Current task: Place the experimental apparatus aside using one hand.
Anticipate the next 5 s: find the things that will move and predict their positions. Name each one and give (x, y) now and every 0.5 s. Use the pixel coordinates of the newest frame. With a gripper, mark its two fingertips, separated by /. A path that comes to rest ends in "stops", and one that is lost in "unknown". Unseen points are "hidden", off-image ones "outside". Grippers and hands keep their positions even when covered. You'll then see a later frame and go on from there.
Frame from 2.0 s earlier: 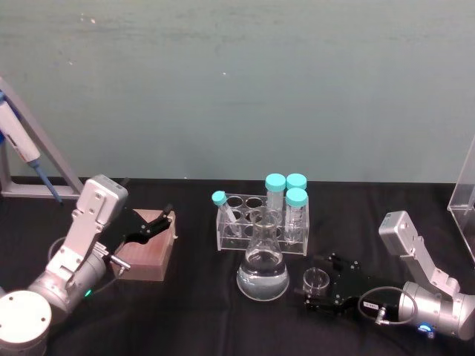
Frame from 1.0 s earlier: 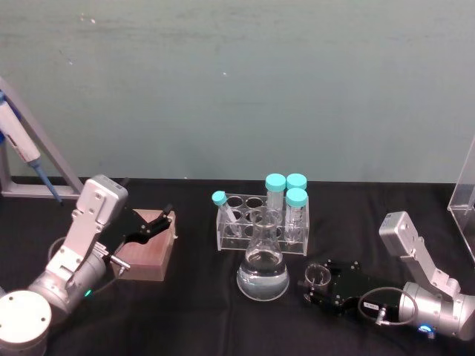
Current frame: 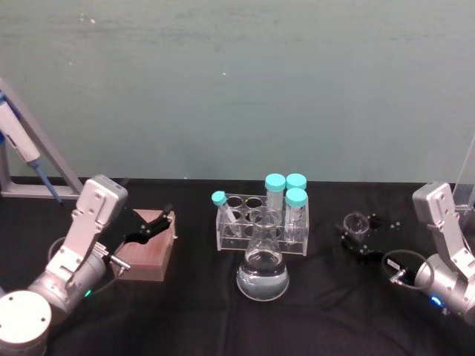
small glass beaker: (355, 231) (373, 218) (394, 209) (413, 212) (425, 215) (434, 217) (435, 217) stops
robot's right gripper: (339, 229)/(354, 218) (359, 211)/(376, 203) (384, 201)/(403, 195) (403, 205)/(423, 201) (422, 205)/(442, 203) (427, 207)/(447, 205) (433, 207)/(453, 206) (428, 207)/(448, 205) (427, 206)/(447, 205) (428, 209)/(448, 208) (428, 210)/(448, 209)

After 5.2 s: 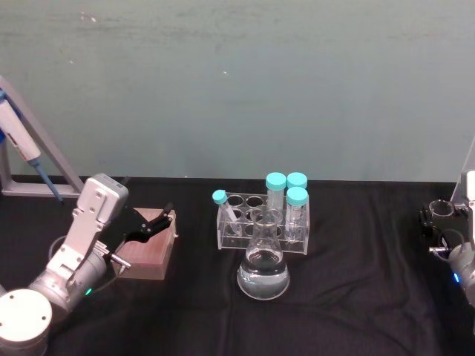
robot's right gripper: (428, 210)/(448, 208) (428, 210)/(448, 209) (423, 210)/(453, 208) (417, 211)/(461, 208) (417, 209)/(461, 204) (412, 198)/(458, 189) (388, 188)/(432, 173) (371, 198)/(412, 179) (339, 225)/(375, 198) (311, 243)/(341, 211) (297, 250)/(324, 216)

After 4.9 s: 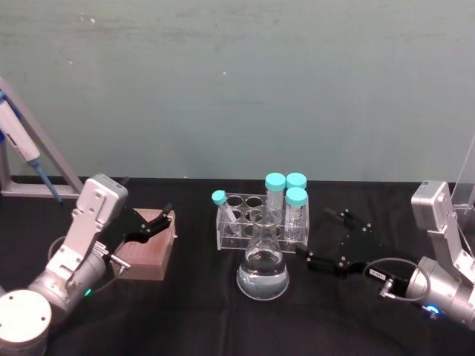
robot's right gripper: (299, 249)/(326, 215) (287, 255)/(312, 219) (281, 250)/(304, 215) (273, 250)/(295, 214) (263, 251)/(285, 216) (254, 246)/(276, 211) (247, 245)/(268, 210) (245, 242)/(267, 209) (246, 243)/(268, 209) (248, 237)/(264, 213) (251, 233)/(261, 218)

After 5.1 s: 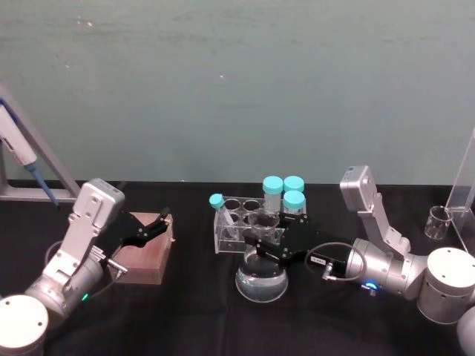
conical flask with clear liquid: (262, 260) (287, 253) (312, 245) (340, 238) (382, 231) (410, 231) (429, 236) (440, 237) stops
robot's right gripper: (252, 233)/(262, 218) (259, 230)/(269, 214) (284, 225)/(295, 210) (331, 211)/(344, 198) (378, 199)/(394, 189) (411, 199)/(429, 191) (429, 205)/(449, 199) (433, 207)/(453, 201) (439, 206)/(460, 201) (439, 207)/(459, 202) (437, 209)/(457, 204)

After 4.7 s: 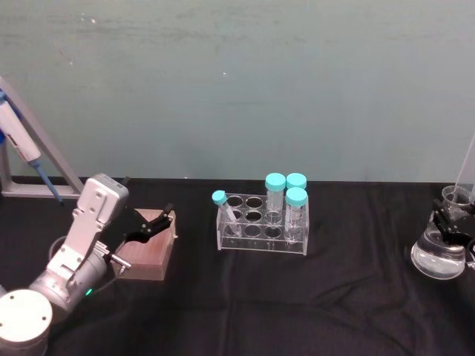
robot's right gripper: (438, 208)/(458, 203) (437, 209)/(457, 204) (437, 209)/(457, 204) (428, 212)/(464, 204) (425, 213)/(470, 203) (428, 206)/(474, 194) (433, 192)/outside (403, 191)/(449, 166) (400, 241)/(441, 212) (421, 274)/(464, 249) (422, 275)/(465, 250)

